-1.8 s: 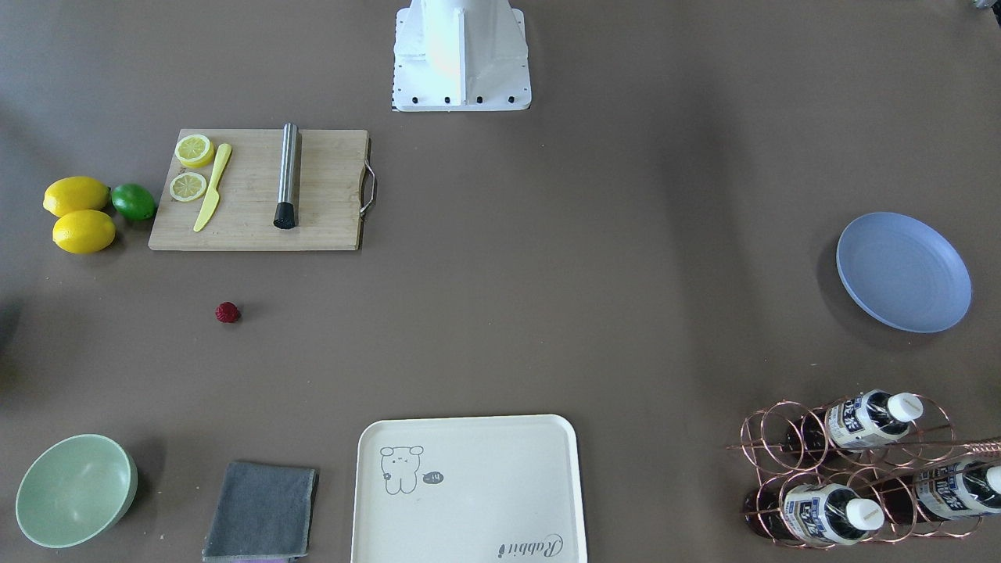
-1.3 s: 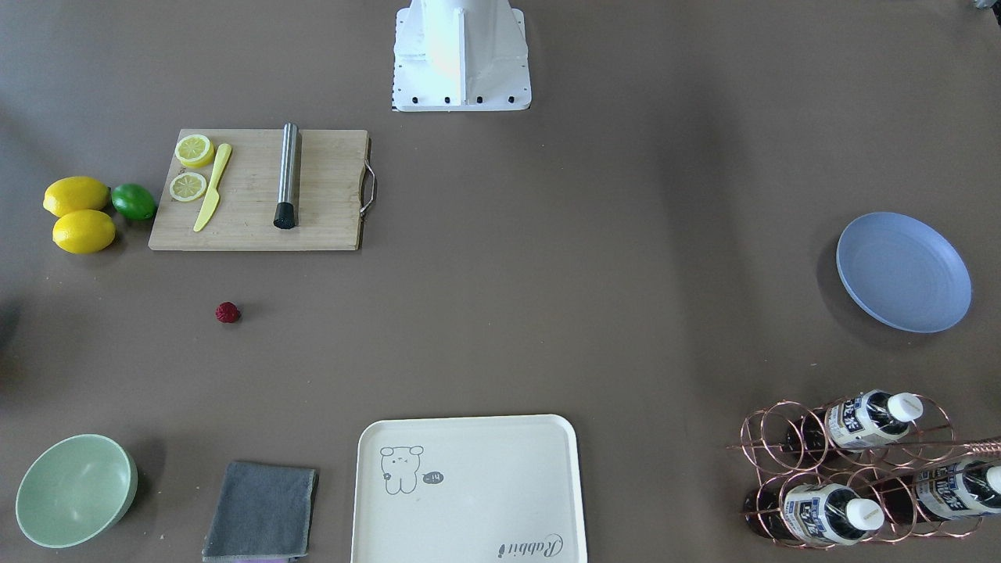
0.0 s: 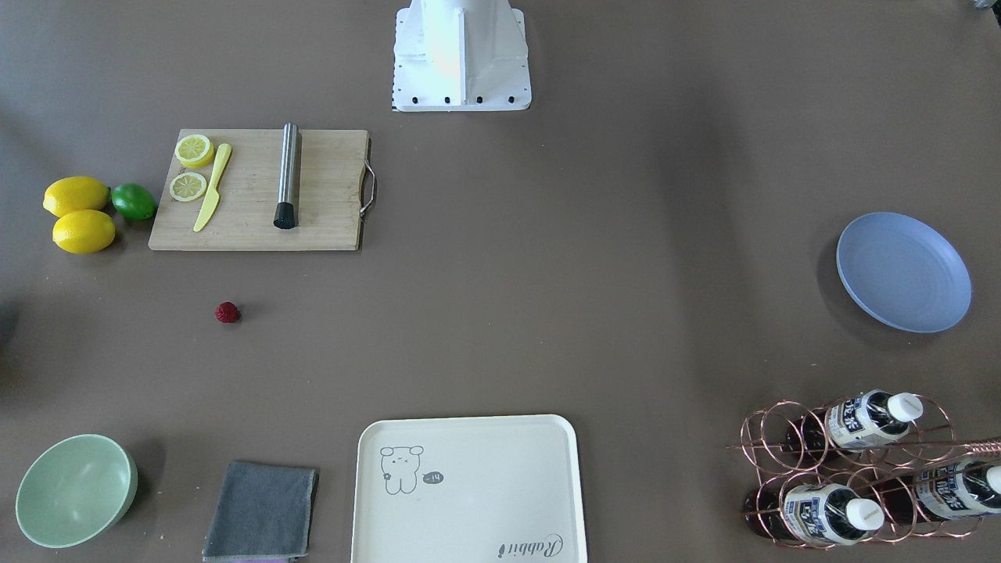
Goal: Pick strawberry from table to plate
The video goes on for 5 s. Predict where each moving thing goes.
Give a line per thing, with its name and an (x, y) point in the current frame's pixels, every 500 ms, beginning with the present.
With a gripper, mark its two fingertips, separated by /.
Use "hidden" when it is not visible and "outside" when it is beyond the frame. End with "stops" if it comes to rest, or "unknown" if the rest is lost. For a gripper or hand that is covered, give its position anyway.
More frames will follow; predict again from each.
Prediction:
robot's left gripper: outside outside outside outside outside outside outside outside outside outside outside/(986, 239)

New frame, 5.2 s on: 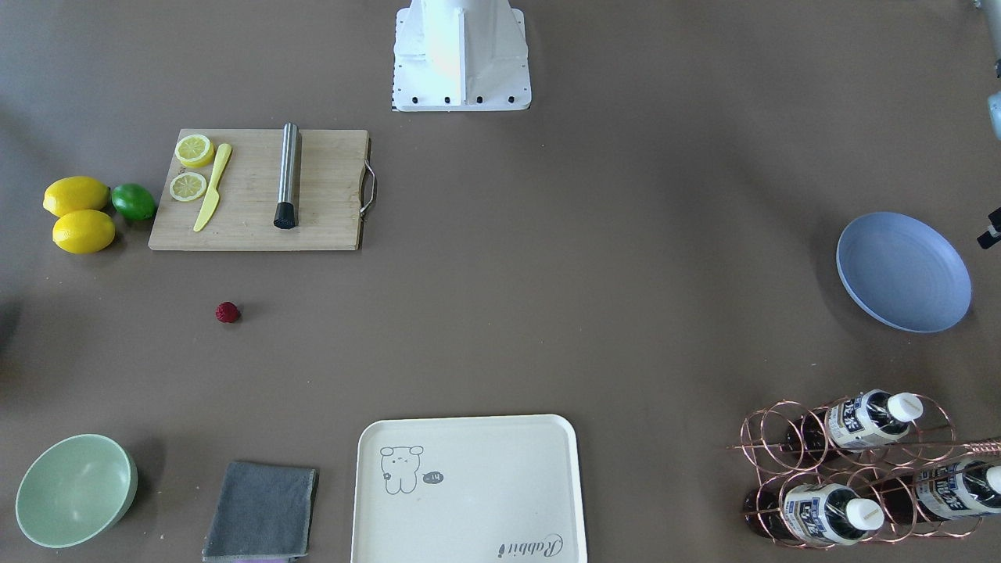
blue plate: (904, 272) (904, 272) (904, 272) (900, 267) (895, 263) (876, 259) (856, 256) (770, 255) (628, 256) (489, 256) (467, 253)
robot's left gripper: outside/(972, 243) (989, 262)/(945, 255) (969, 264)/(926, 256) (960, 263)/(928, 258) (944, 263)/(937, 262) (942, 271)/(940, 271) (920, 255)/(918, 255) (799, 246)/(797, 245) (645, 245)/(643, 245) (551, 243)/(549, 243) (528, 238)/(525, 239)
robot's right gripper: outside outside outside outside outside outside outside outside outside (52, 301)/outside (137, 308)/(71, 319)

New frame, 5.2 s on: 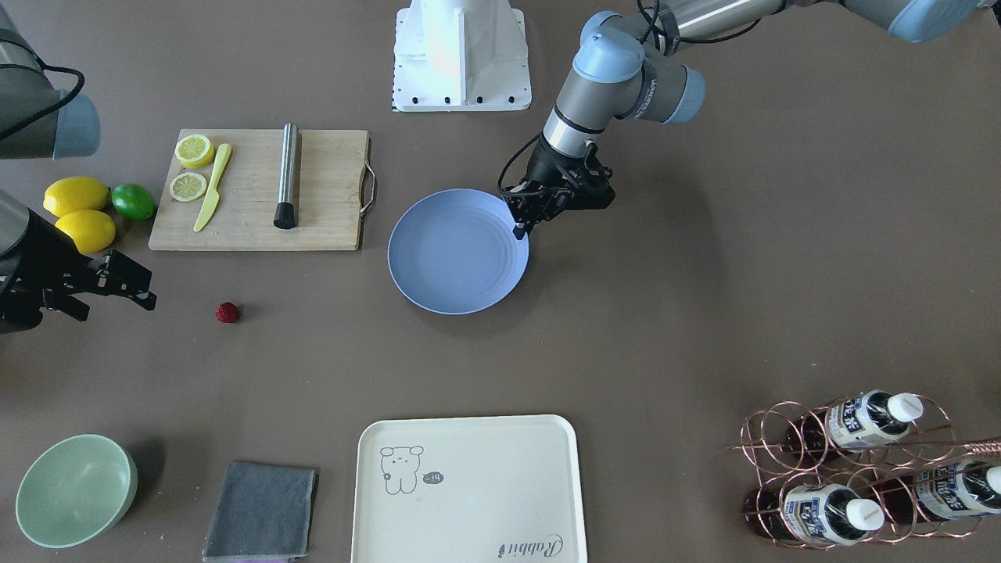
red strawberry: (228, 313) (228, 313) (228, 313) (228, 313) (228, 313) (228, 313) (228, 313) (228, 313) (228, 313) (228, 313) (277, 298)
robot's left gripper: (524, 237)/(522, 237) (514, 231)/(512, 231) (513, 233)/(511, 233) (528, 241)/(516, 242) (555, 232)/(511, 232) (570, 230)/(523, 226) (573, 229)/(526, 226) (577, 229)/(530, 226) (575, 227)/(528, 223) (575, 218)/(528, 212) (622, 237)/(570, 229)
robot's right gripper: (152, 306)/(88, 317) (182, 306)/(118, 316) (195, 307)/(132, 316) (207, 305)/(144, 313) (237, 301)/(176, 308) (245, 303)/(185, 308) (254, 306)/(195, 311) (261, 310)/(203, 315) (250, 316)/(210, 319) (235, 321)/(216, 323) (273, 318)/(254, 320)

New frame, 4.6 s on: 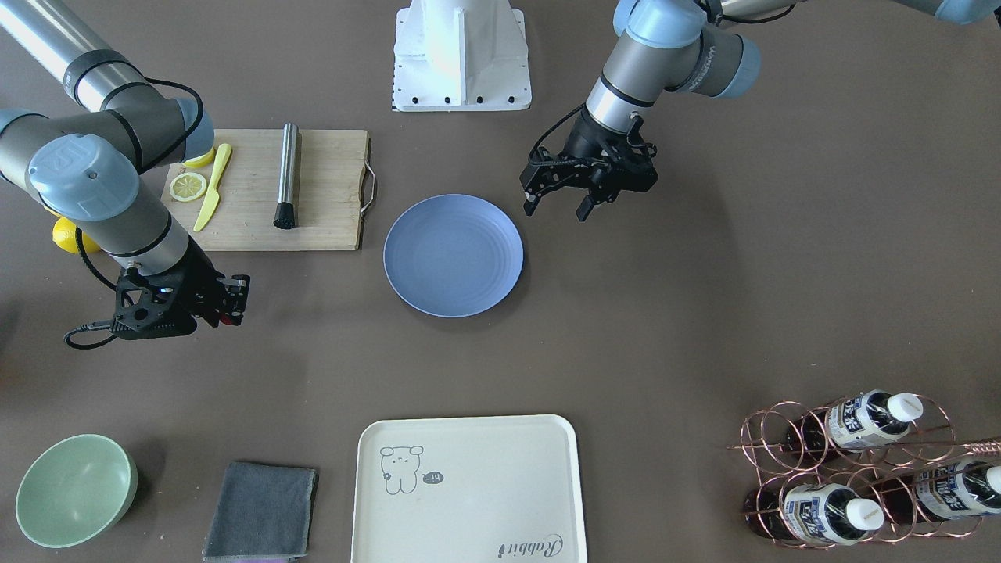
red strawberry: (228, 313) (294, 293) (360, 274) (416, 258) (430, 256) (444, 255) (457, 253) stops
robot's left gripper: (581, 220)/(533, 215) (643, 243)/(589, 233) (760, 251)/(699, 238) (856, 241)/(793, 230) (965, 217)/(900, 204) (999, 211)/(934, 197) outside/(938, 198) outside/(942, 197) outside outside outside
robot's right gripper: (239, 322)/(220, 323) (290, 314)/(271, 317) (362, 292)/(344, 295) (426, 262)/(409, 265) (453, 251)/(437, 254) (462, 257)/(446, 260) (467, 258)/(452, 261) (483, 250)/(435, 260) (381, 264)/(320, 276) (107, 276)/(31, 296) outside

